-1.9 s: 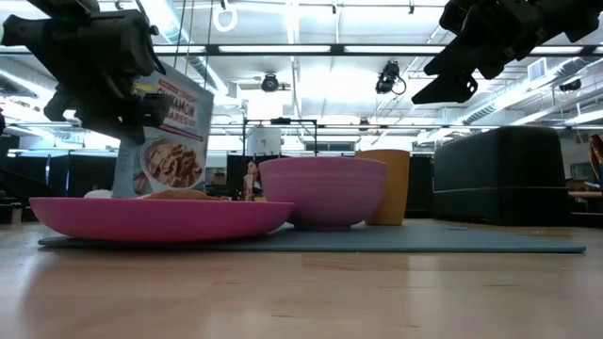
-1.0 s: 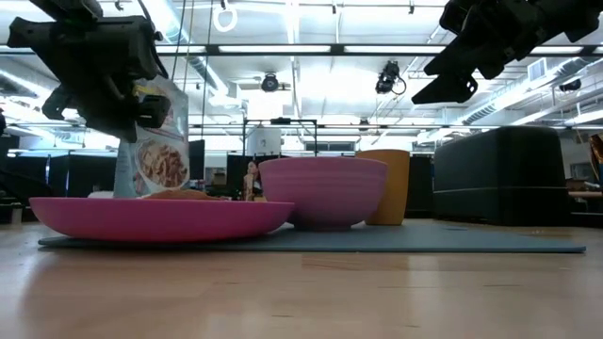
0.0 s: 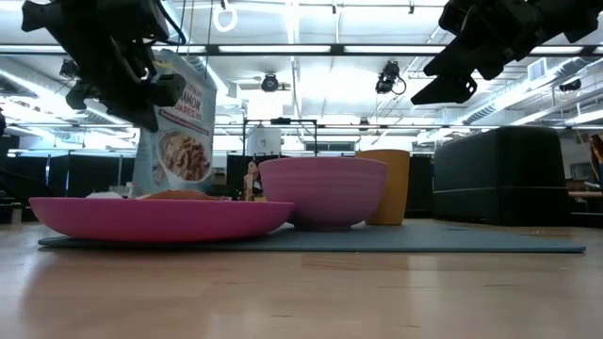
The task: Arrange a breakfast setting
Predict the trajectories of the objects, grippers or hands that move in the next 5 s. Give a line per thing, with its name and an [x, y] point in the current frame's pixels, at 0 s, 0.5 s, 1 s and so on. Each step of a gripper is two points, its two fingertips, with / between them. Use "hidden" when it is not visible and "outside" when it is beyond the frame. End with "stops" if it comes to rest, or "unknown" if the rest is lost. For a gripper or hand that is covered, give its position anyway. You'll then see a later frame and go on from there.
cinnamon squares cereal bag: [173, 135] [179, 141] stops
robot's left gripper: [158, 129]/[158, 129] [162, 138]/[163, 138] [153, 132]/[168, 132] [151, 133]/[170, 132] [144, 126]/[163, 124] [121, 85]/[130, 74] outside [163, 16]/outside [151, 23]/outside [156, 22]/outside [159, 14]/outside
robot's right gripper: [423, 74]/[411, 102] [423, 74]/[411, 102] [423, 74]/[411, 102] [423, 74]/[411, 102] [423, 75]/[411, 103] [424, 72]/[412, 103] [431, 67]/[415, 99] outside/[549, 41] outside outside outside

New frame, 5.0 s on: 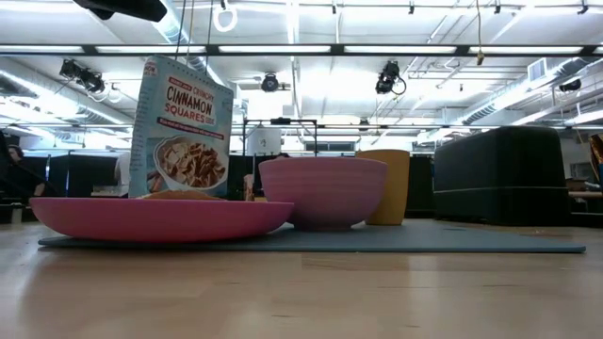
red apple: hidden hidden hidden hidden hidden hidden [448, 24] [333, 98] [252, 157] [263, 176] [274, 194]
robot's left gripper: [158, 13]/outside [158, 13]/outside [159, 14]/outside [160, 13]/outside [162, 9]/outside [155, 7]/outside [129, 43]/[90, 20] [67, 31]/outside [101, 56]/[64, 39] [107, 58]/[74, 43] [106, 58]/[74, 42]
robot's right gripper: outside outside outside outside outside outside outside [285, 67]/[285, 68] [250, 137]/[250, 137] [240, 158]/[241, 157] [235, 154]/[236, 153]

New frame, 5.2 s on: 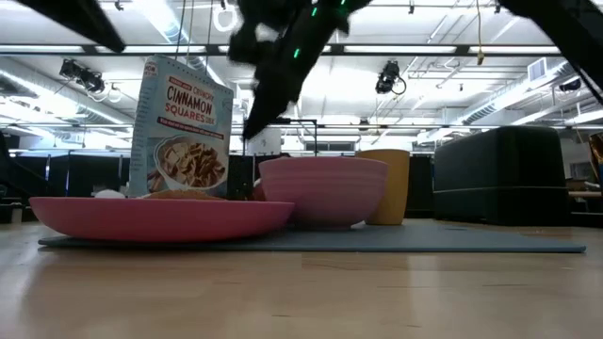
robot's left gripper: [121, 52]/[97, 38] [215, 64]/[216, 60] [263, 101]/[272, 97] [289, 124]/[303, 119] [289, 166]/[296, 159] [291, 180]/[297, 175] [291, 175]/[290, 172] [292, 175]/[283, 171] [300, 191]/[288, 190] [295, 196]/[283, 194] [289, 198]/[279, 195]
robot's right gripper: [244, 139]/[244, 139] [319, 94]/[316, 95] [327, 121]/[324, 121] [373, 66]/[369, 72] [386, 56]/[382, 64] [401, 91]/[396, 97] [401, 91]/[396, 97] [403, 92]/[398, 98] [402, 88]/[398, 96] stops

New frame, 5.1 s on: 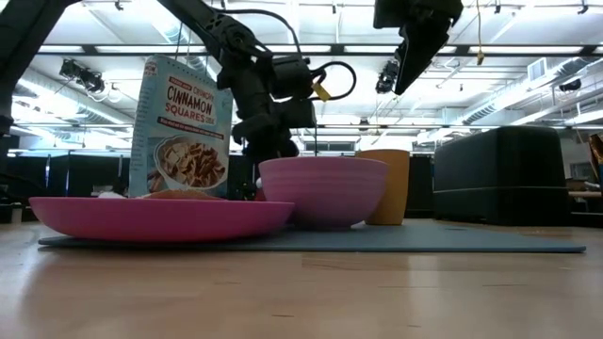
red apple: [279, 201] [279, 198] [277, 172] [269, 95] [232, 60] [198, 101] [203, 129] [212, 137] [221, 134] [224, 121] [228, 125]
robot's left gripper: [289, 198]/[278, 196] [293, 198]/[279, 196] [288, 162]/[283, 160] [277, 86]/[280, 70] [228, 59]/[234, 38] [193, 99]/[194, 78] [197, 128]/[201, 111] [205, 142]/[212, 126] [214, 132]/[221, 116] [215, 116]/[222, 99] [221, 109]/[229, 89]
robot's right gripper: [403, 86]/[398, 94] [403, 85]/[399, 94] [416, 54]/[411, 64] [426, 18]/[419, 32] [419, 12]/[412, 28] [397, 14]/[393, 32] [315, 52]/[318, 66] [249, 95]/[256, 104] [231, 92]/[236, 99] [230, 84]/[232, 87] [231, 86]/[231, 86]

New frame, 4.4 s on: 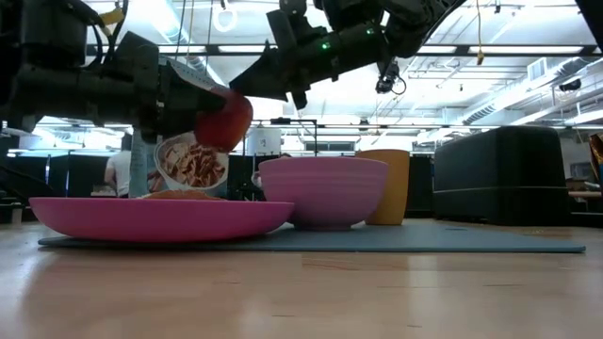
red apple: [223, 121] [228, 124] [232, 127] [226, 161] [227, 185] [230, 190] stops
robot's left gripper: [215, 118]/[222, 101] [221, 109]/[229, 89] [211, 109]/[219, 95] [194, 68]/[200, 50] [193, 65]/[199, 43] [193, 67]/[199, 44] [195, 72]/[200, 48] [196, 65]/[195, 39] [198, 68]/[195, 40] [199, 54]/[177, 22] [199, 54]/[177, 23]
robot's right gripper: [230, 87]/[233, 91] [230, 84]/[231, 84] [234, 94]/[235, 94] [223, 135]/[224, 135] [227, 157]/[228, 157] [227, 156]/[229, 157] [227, 139]/[232, 141] [286, 75]/[288, 81] [550, 55]/[543, 67] outside outside

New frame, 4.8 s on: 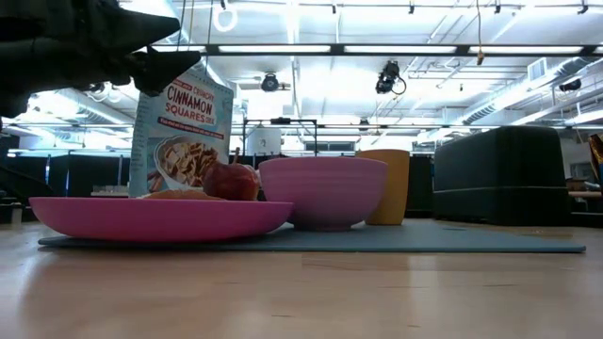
shiny copper utensil holder: [601, 177] [601, 177] [601, 177] [601, 177] [601, 177] [600, 176] [595, 174] [583, 173] [566, 174] [552, 176] [534, 178]
purple-handled utensil: hidden hidden hidden hidden hidden hidden hidden hidden hidden [537, 102] [494, 76]
blue cup: hidden hidden hidden hidden hidden hidden hidden [601, 174] [600, 190] [599, 202] [598, 202]
robot's left gripper: [200, 54]/[177, 23] [200, 56]/[179, 23] [200, 57]/[179, 22] [200, 59]/[181, 23] [200, 59]/[181, 24] [200, 60]/[181, 25] [201, 69]/[181, 35] [201, 69]/[180, 35] [201, 69]/[180, 35] [202, 76]/[181, 41] [202, 78]/[181, 41]
robot's right gripper: outside outside outside outside outside outside outside outside outside [537, 71]/[536, 71] [502, 50]/[501, 50]

